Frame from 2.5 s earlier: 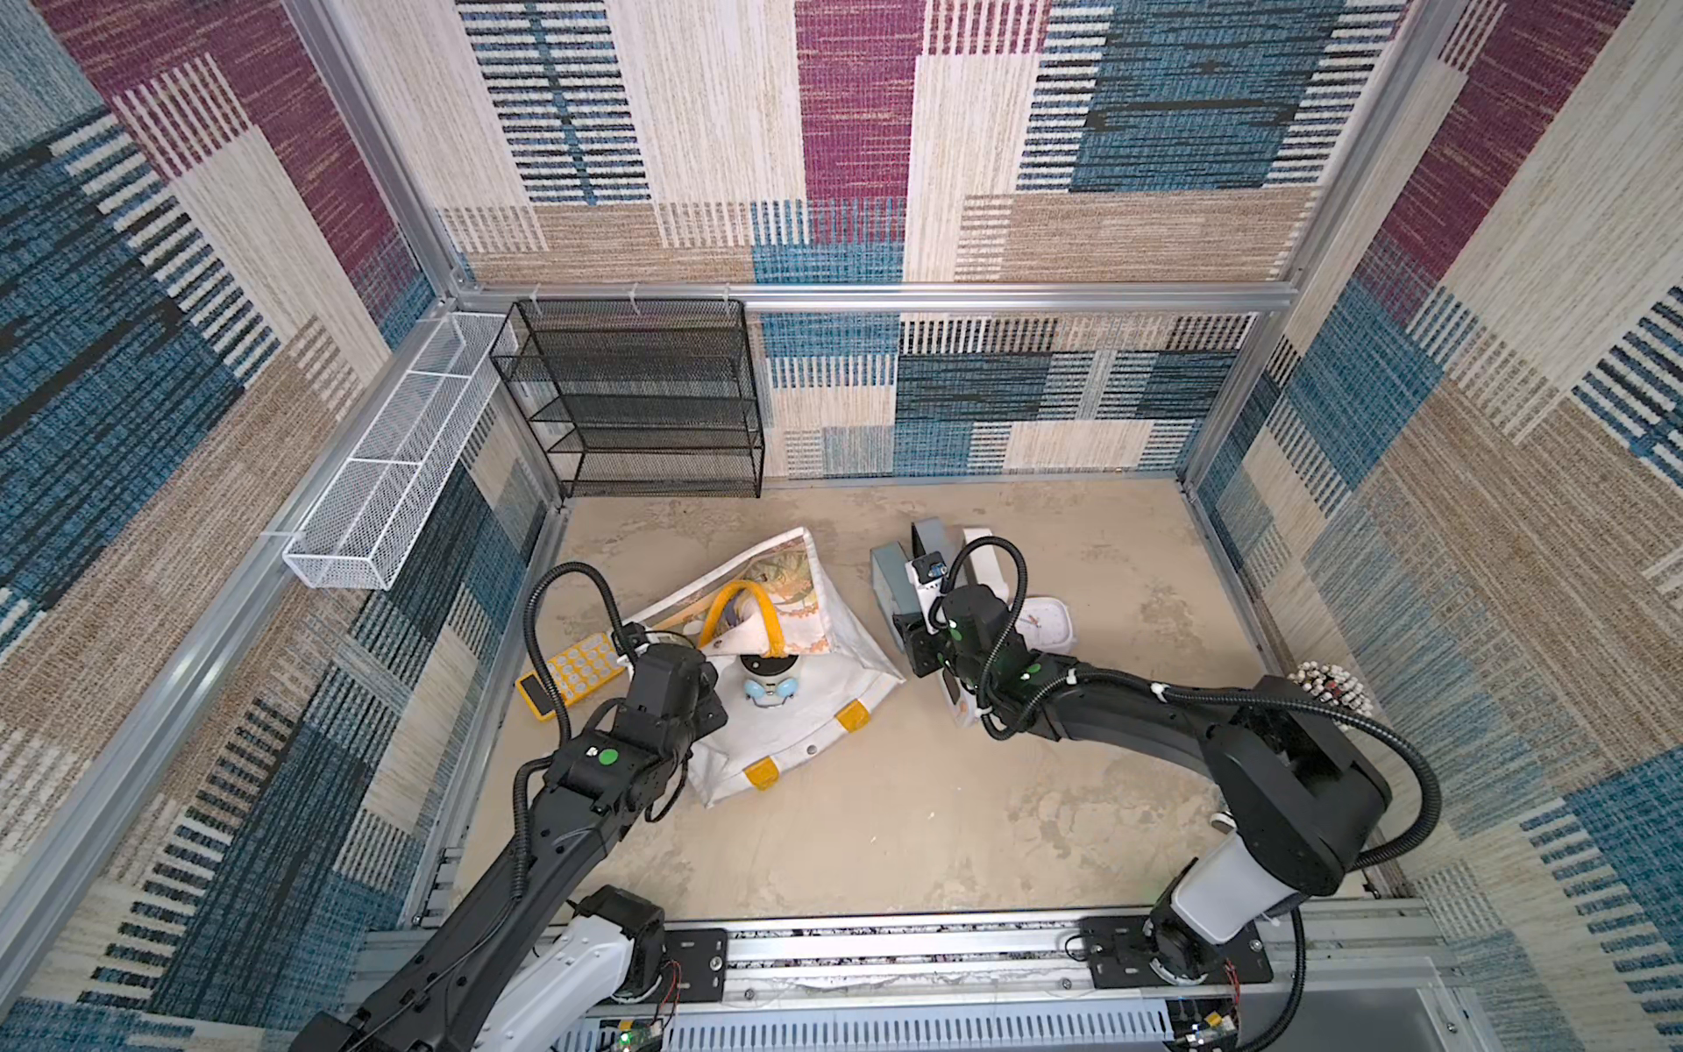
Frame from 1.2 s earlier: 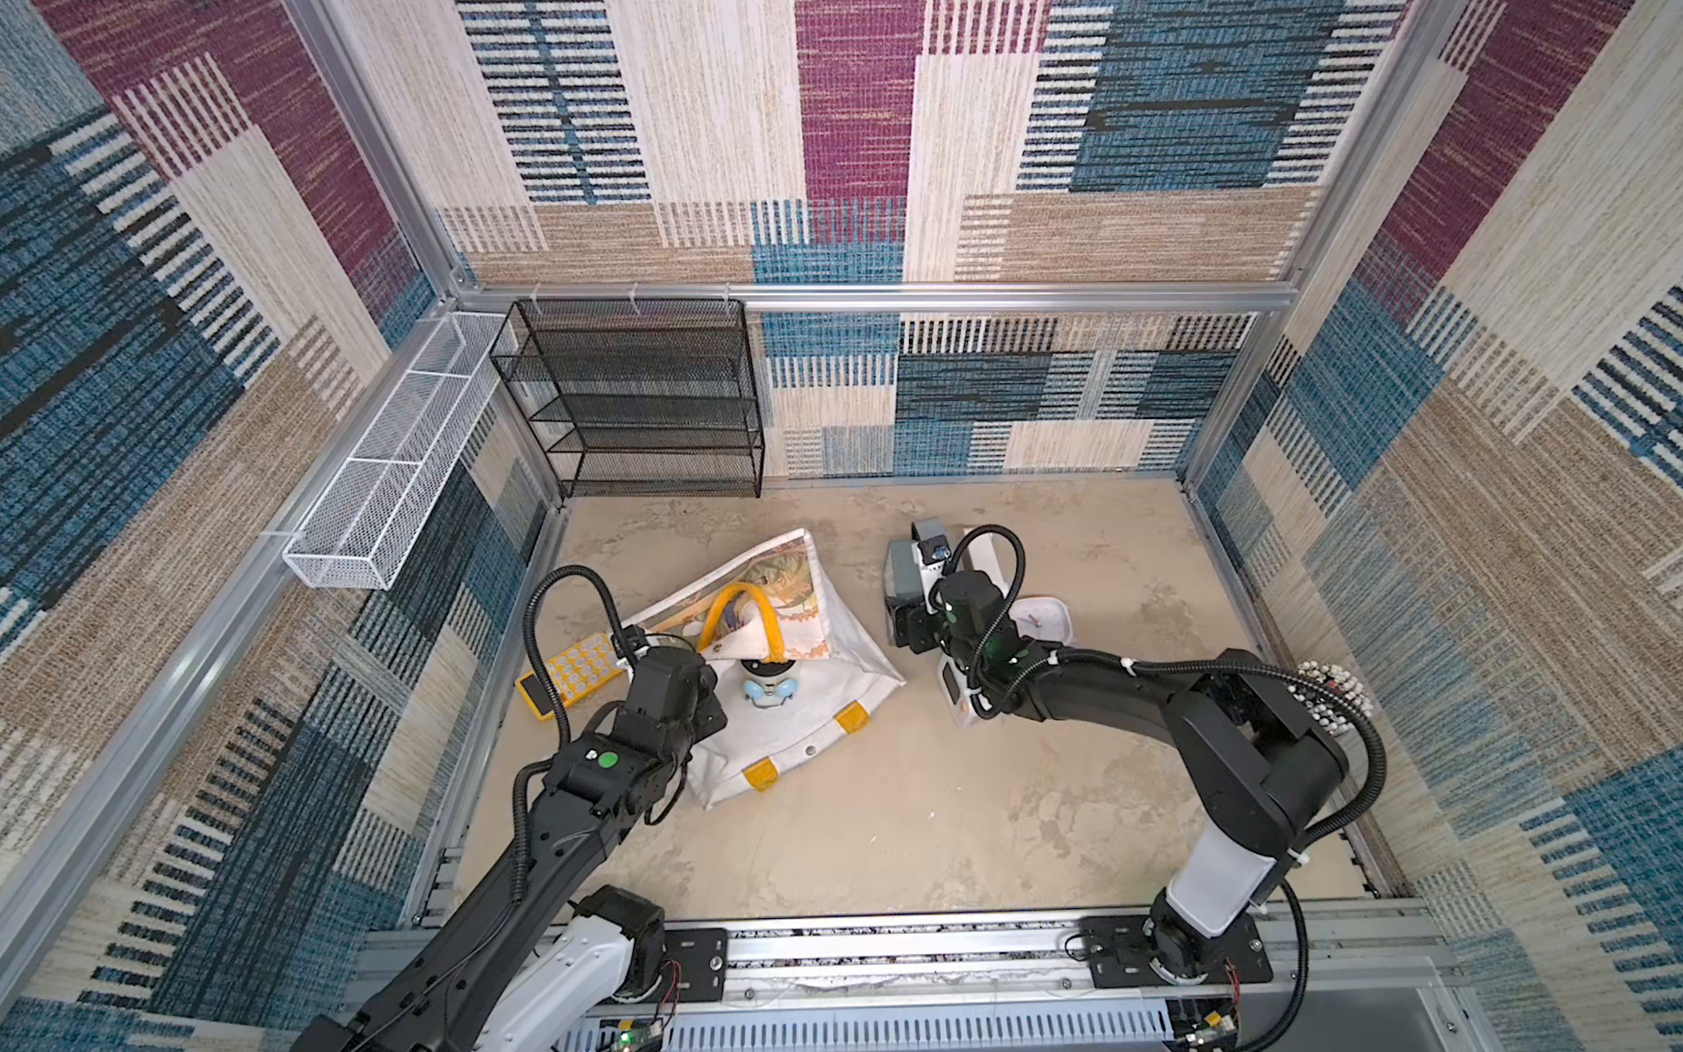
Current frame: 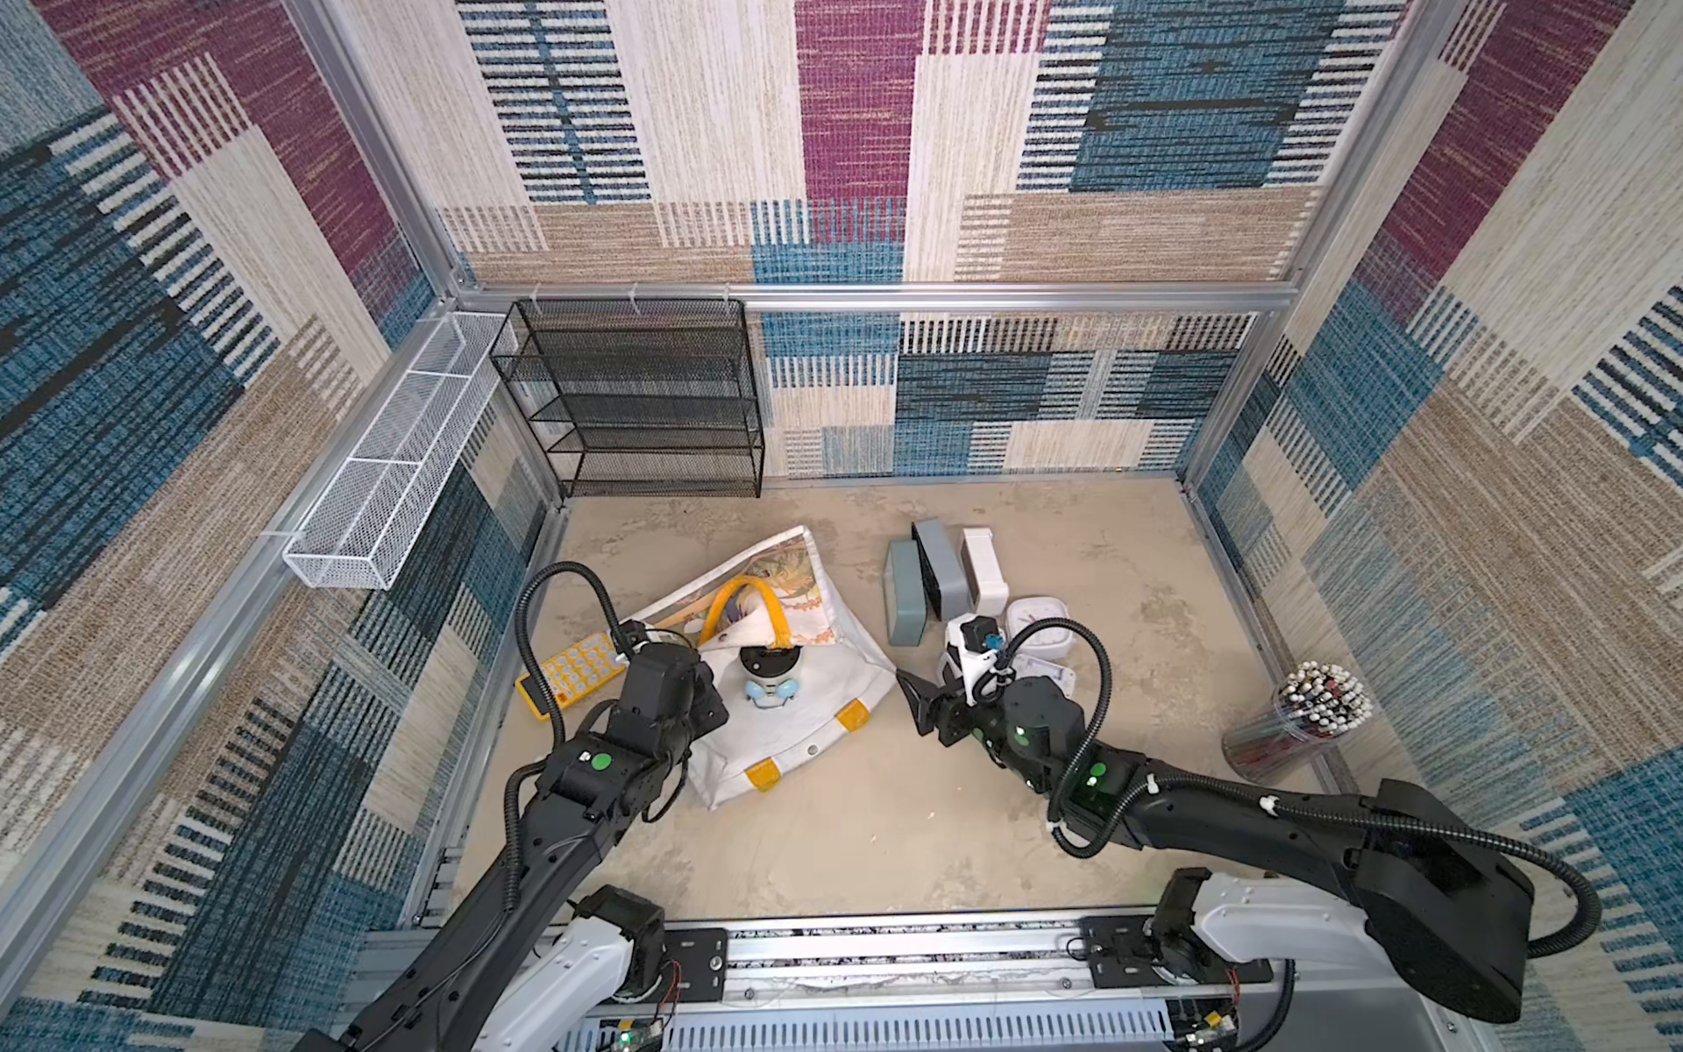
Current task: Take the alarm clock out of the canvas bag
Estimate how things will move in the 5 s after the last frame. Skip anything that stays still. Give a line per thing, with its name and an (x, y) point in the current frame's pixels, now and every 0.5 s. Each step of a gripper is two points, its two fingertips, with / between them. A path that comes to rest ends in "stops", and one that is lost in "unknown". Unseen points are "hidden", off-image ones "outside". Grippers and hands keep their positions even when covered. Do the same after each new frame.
robot's right gripper: (898, 674)/(946, 649) (849, 722)/(892, 679) (802, 747)/(831, 699) (787, 746)/(803, 703) (780, 726)/(790, 691) (774, 705)/(780, 683) (781, 679)/(788, 663) (778, 707)/(788, 681) (764, 709)/(771, 687) (760, 682)/(764, 672) (767, 666)/(767, 664)

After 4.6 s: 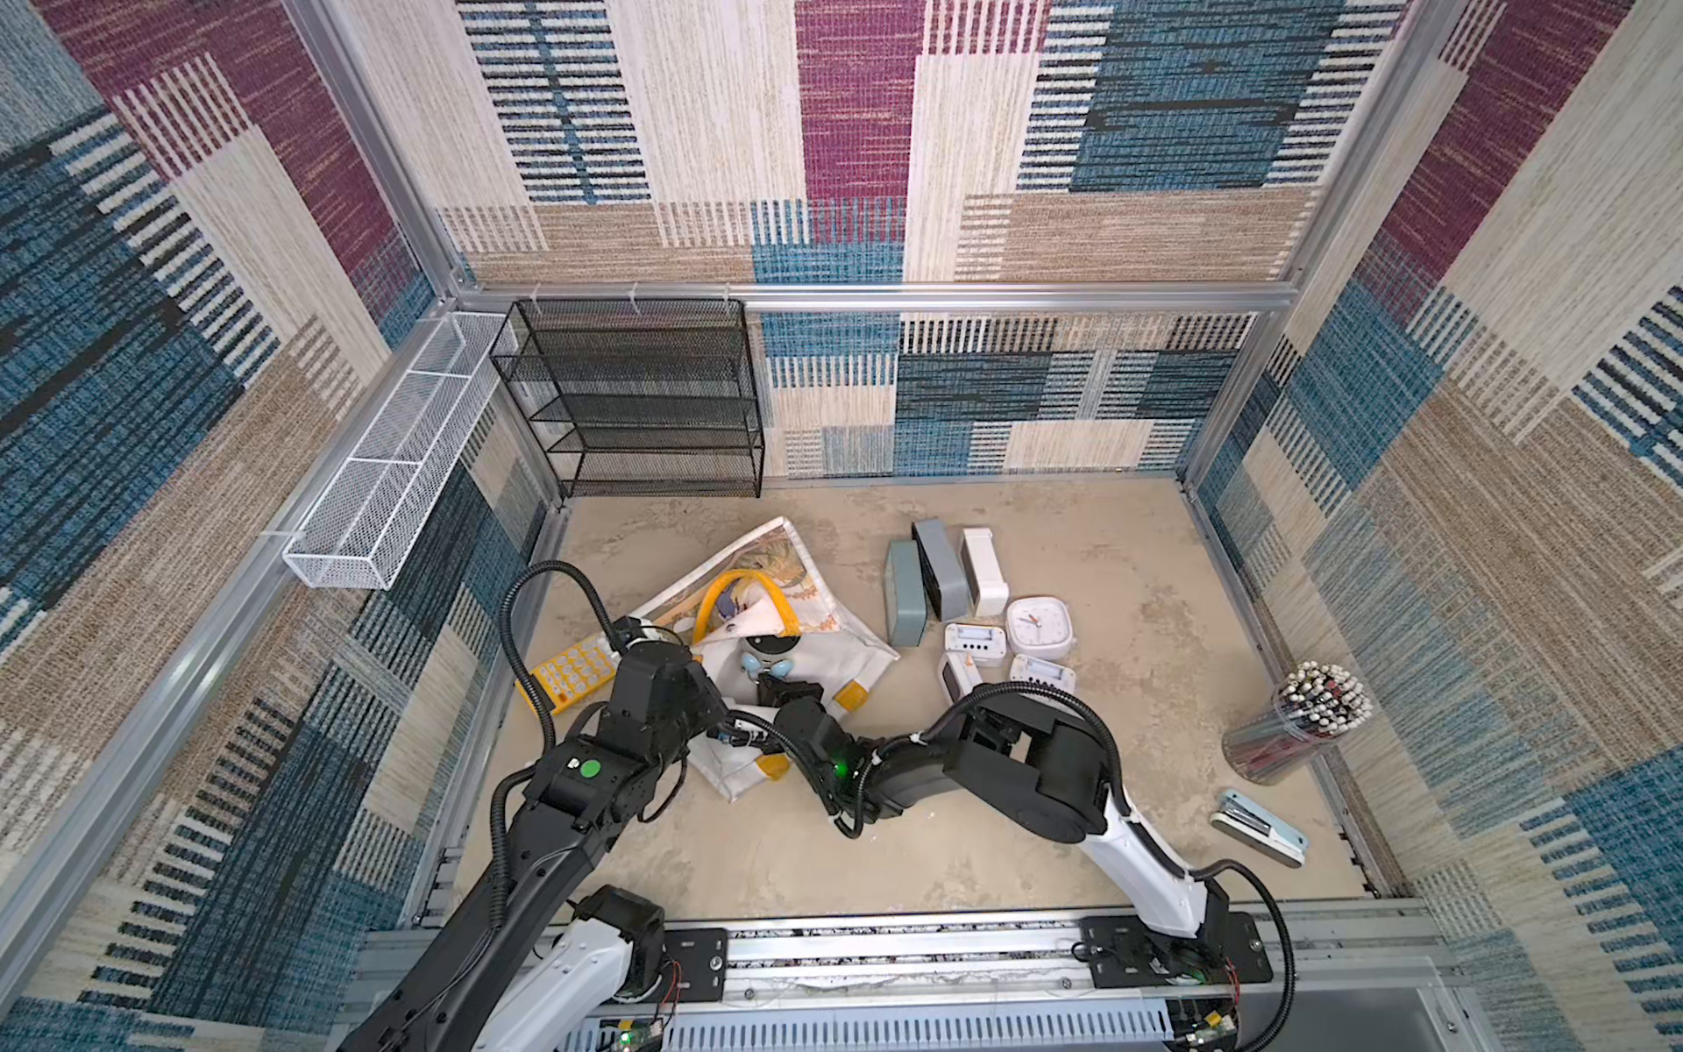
light blue round alarm clock: (765, 665) (763, 660) (772, 675) (805, 688) (859, 699) (897, 707) stops
robot's right gripper: (763, 679)/(764, 673) (766, 661)/(767, 659) (779, 669)/(780, 666) (820, 685)/(822, 682) (882, 694)/(884, 692) (920, 701)/(922, 699) (928, 702)/(930, 700) (924, 691)/(926, 689) (935, 689)/(937, 687) stops

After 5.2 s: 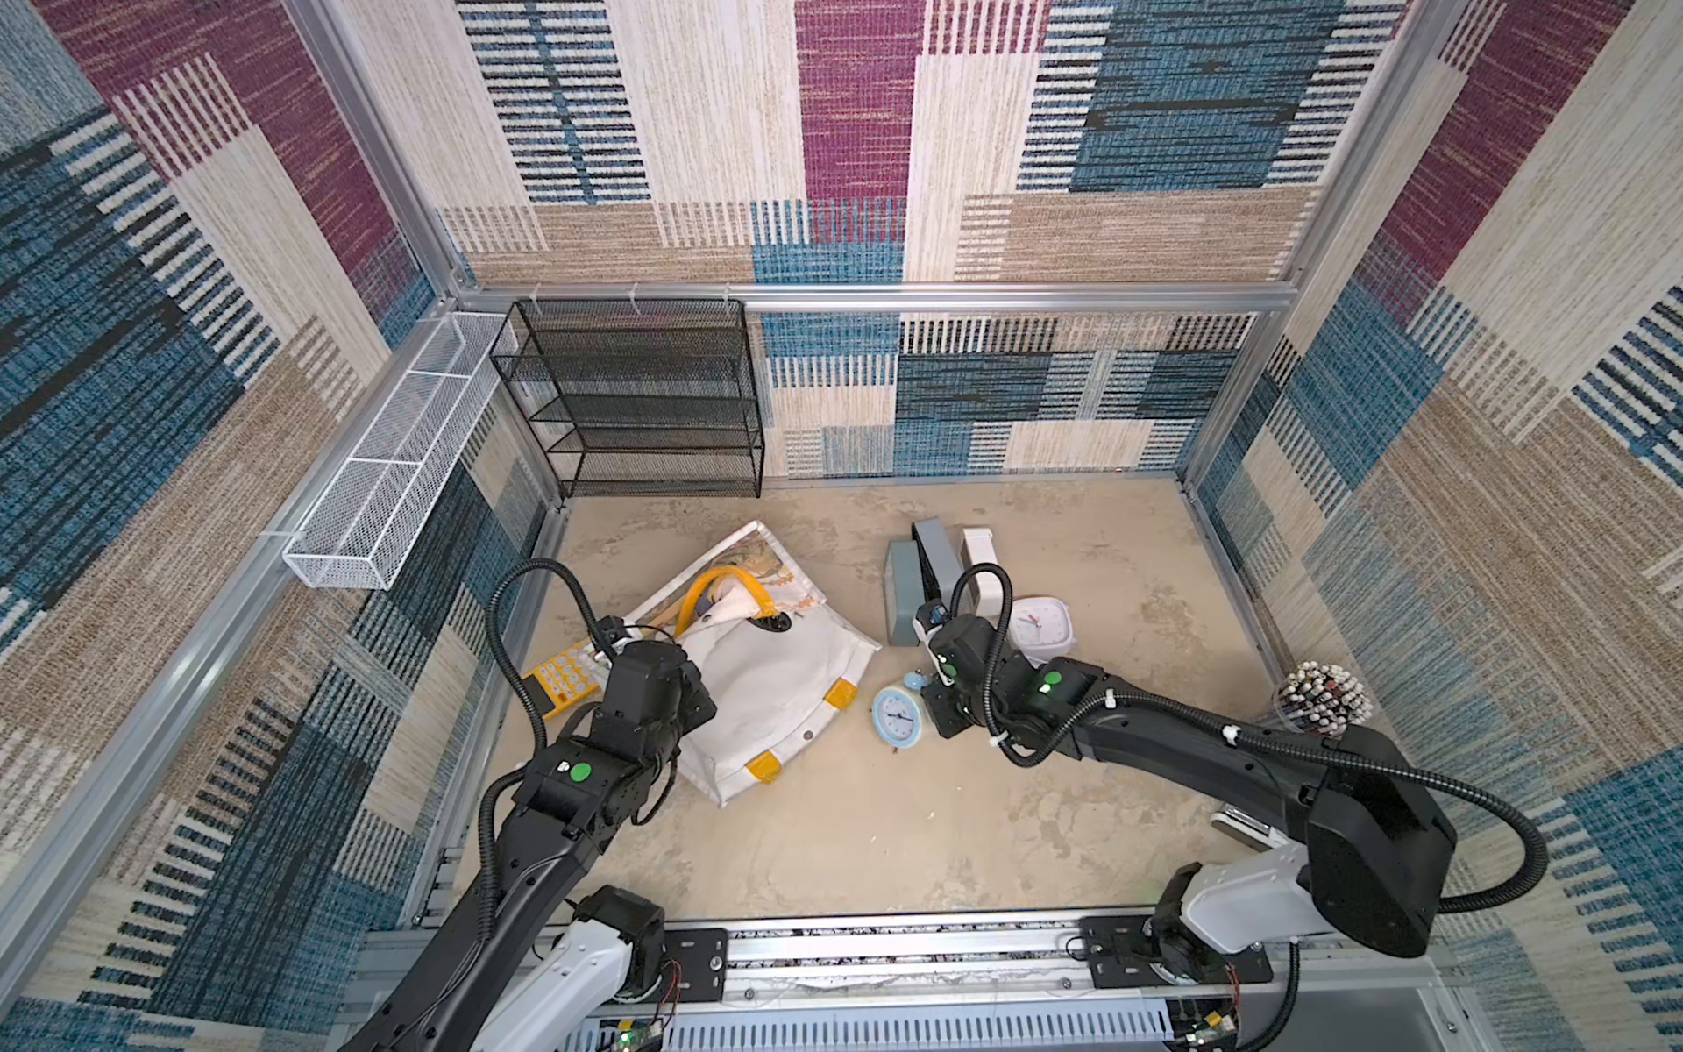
robot's left gripper: (680, 682)/(683, 680) (680, 684)/(684, 682) (681, 684)/(685, 682) (681, 684)/(685, 682) (682, 683)/(685, 680) (685, 679)/(689, 677) (686, 675)/(690, 672) (688, 672)/(692, 670) (693, 670)/(697, 668) (701, 661)/(704, 659) (720, 657)/(724, 655)
robot's right gripper: (934, 688)/(938, 686) (935, 679)/(940, 676) (929, 685)/(951, 674) (921, 671)/(962, 653) (902, 677)/(944, 656) (848, 706)/(890, 673) (818, 712)/(858, 675) (783, 705)/(817, 668) (767, 681)/(801, 639) (768, 642)/(804, 601) (759, 622)/(794, 578)

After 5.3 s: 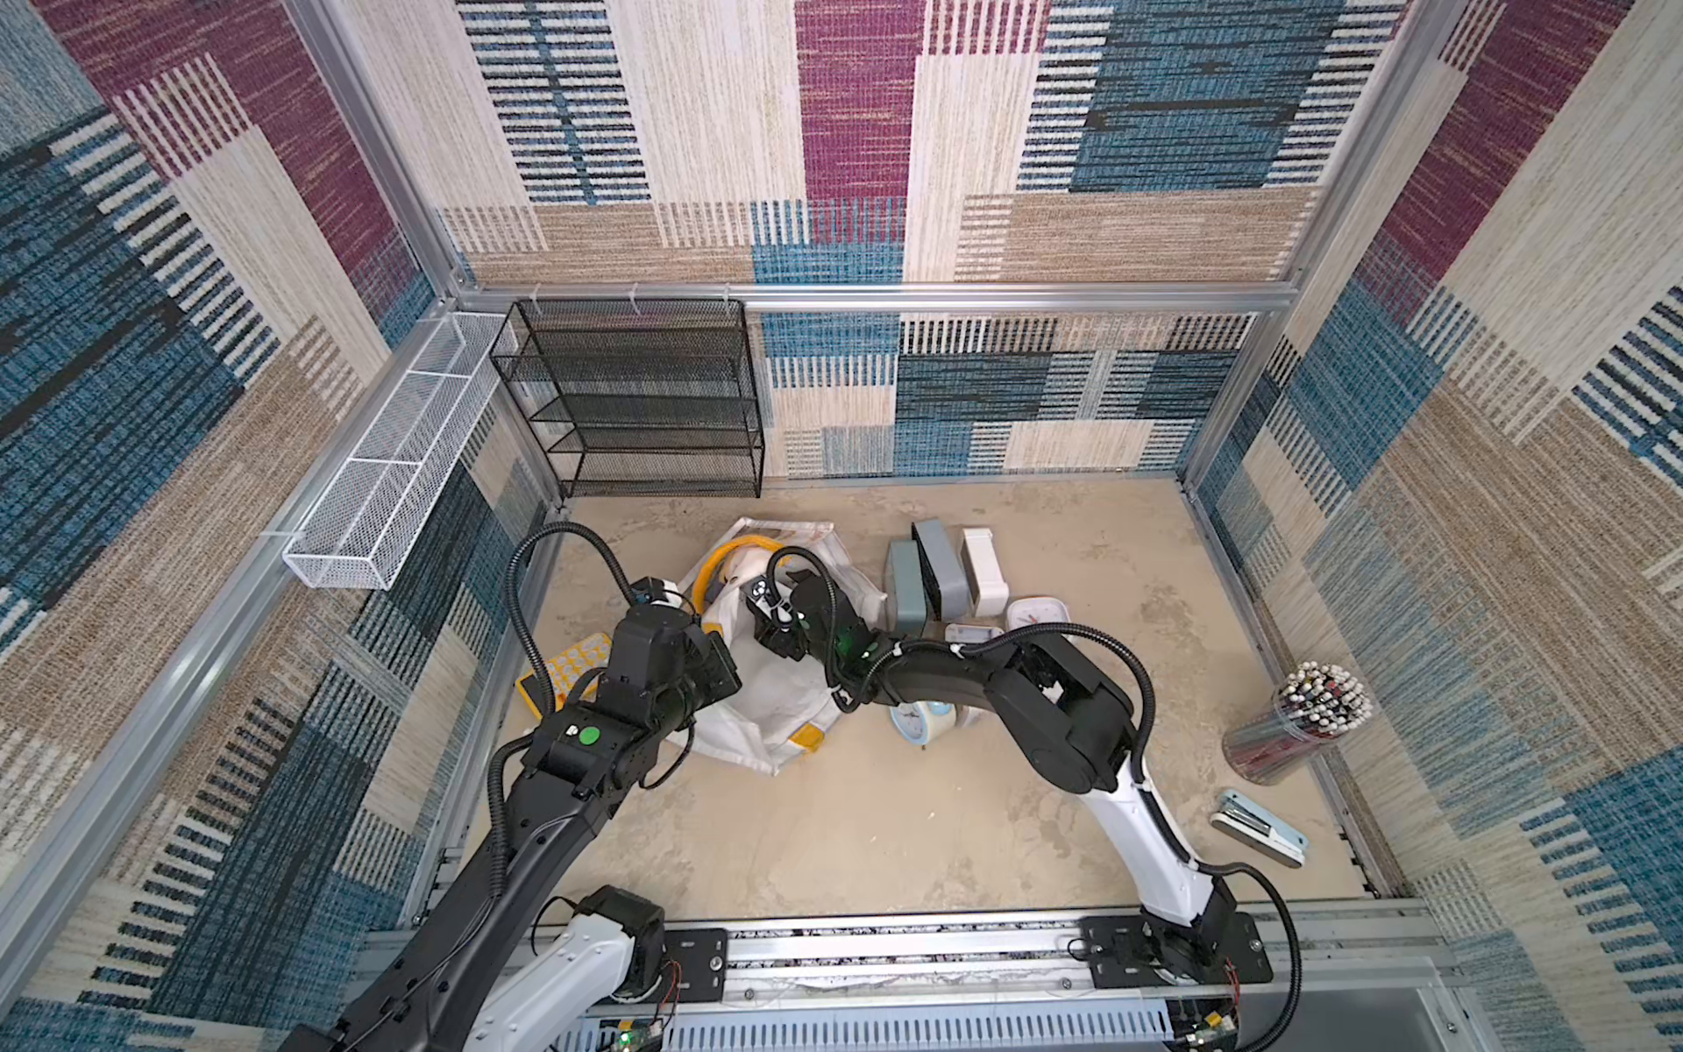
white canvas bag with yellow handles: (770, 647) (770, 647) (770, 645) (767, 642) (762, 640) (730, 619) (704, 598) (694, 586) stops
robot's left gripper: (725, 653)/(729, 651) (727, 654)/(731, 652) (726, 653)/(730, 651) (727, 653)/(731, 651) (726, 653)/(730, 651) (676, 629)/(680, 626) (648, 591)/(651, 589) (634, 580)/(636, 577) stops
robot's right gripper: (758, 615)/(788, 576) (748, 669)/(766, 635) (742, 632)/(780, 592) (734, 623)/(767, 591) (754, 625)/(778, 601) (786, 612)/(814, 584) (838, 595)/(868, 569) (827, 620)/(852, 593) (838, 633)/(860, 606) (808, 602)/(854, 559) (777, 579)/(820, 546)

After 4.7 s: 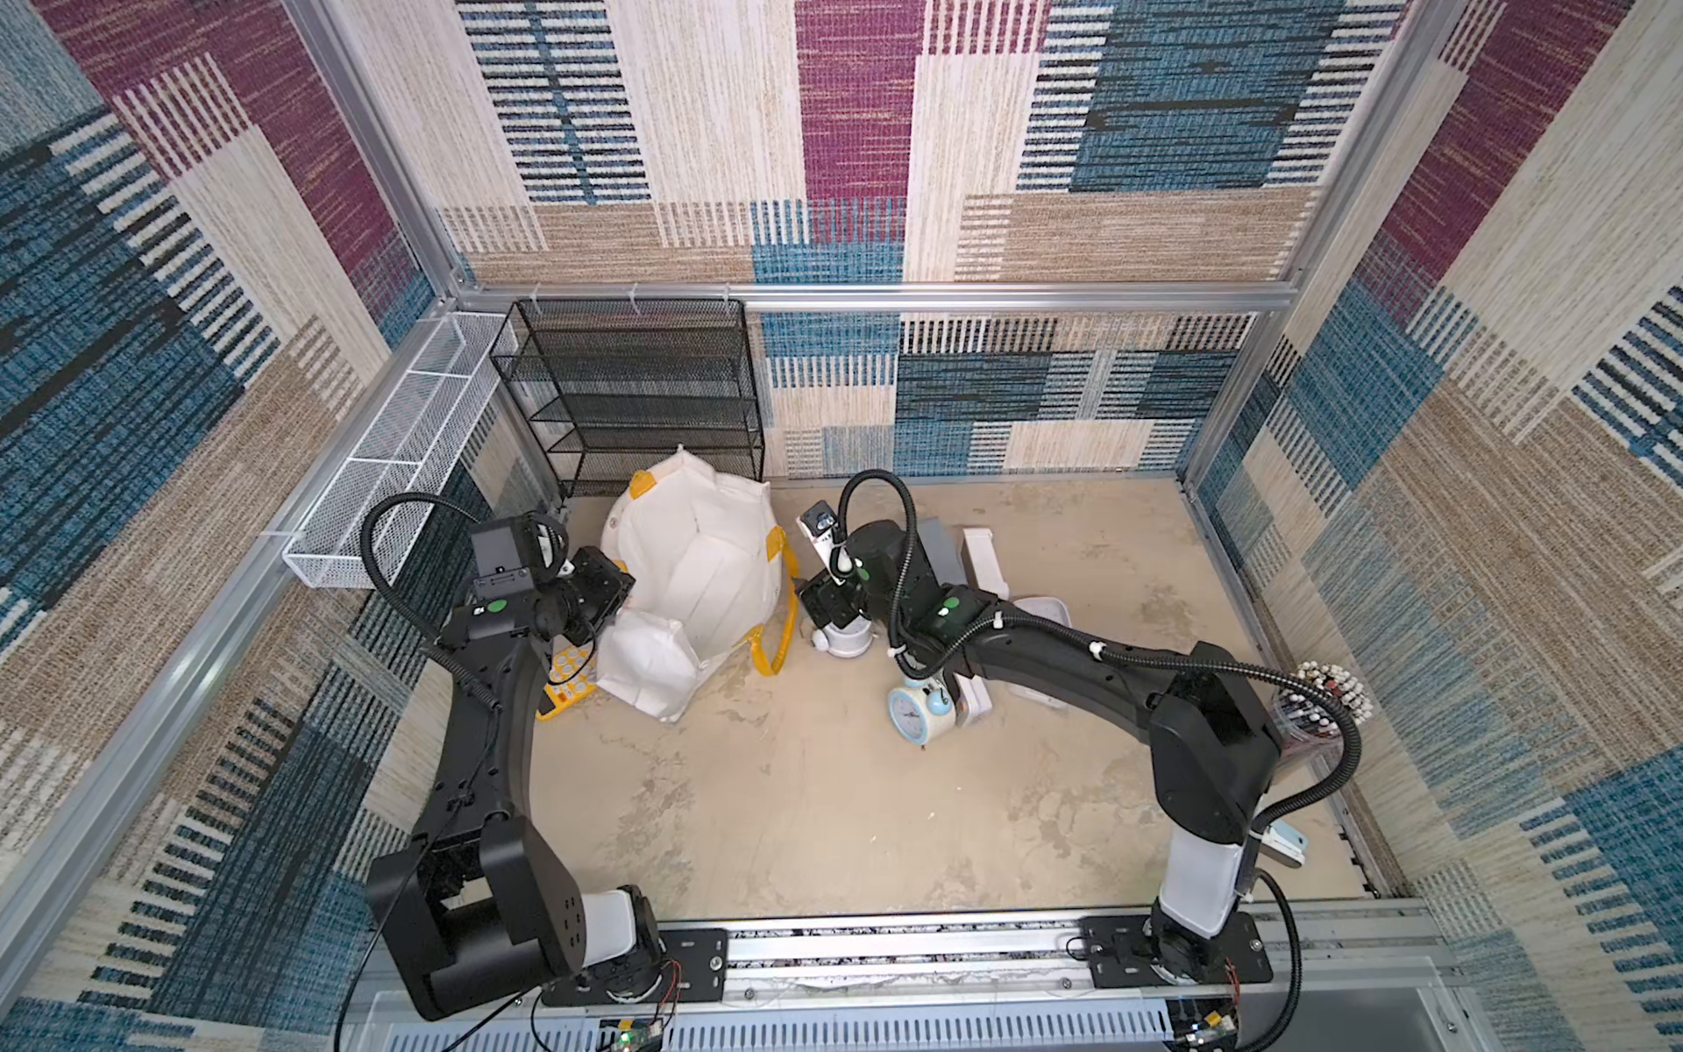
white canvas bag with yellow handles: (692, 584) (692, 584) (692, 584) (710, 575) (730, 566) (731, 565) (731, 565) (732, 565) (741, 565) (753, 563) (755, 563)
robot's left gripper: (630, 581)/(632, 578) (629, 582)/(631, 579) (629, 584)/(631, 581) (639, 569)/(641, 566) (653, 568)/(673, 544) (564, 573)/(623, 527) (531, 717)/(594, 668) (572, 700)/(638, 670) (587, 660)/(654, 639) (614, 641)/(681, 629) (621, 642)/(688, 633)
robot's right gripper: (797, 579)/(846, 539) (759, 587)/(795, 562) (768, 575)/(772, 573) (797, 527)/(799, 527) (817, 530)/(834, 526) (845, 519)/(900, 501) (1040, 553)/(1111, 547) (1093, 627)/(1165, 633) (1085, 610)/(1155, 613) stops

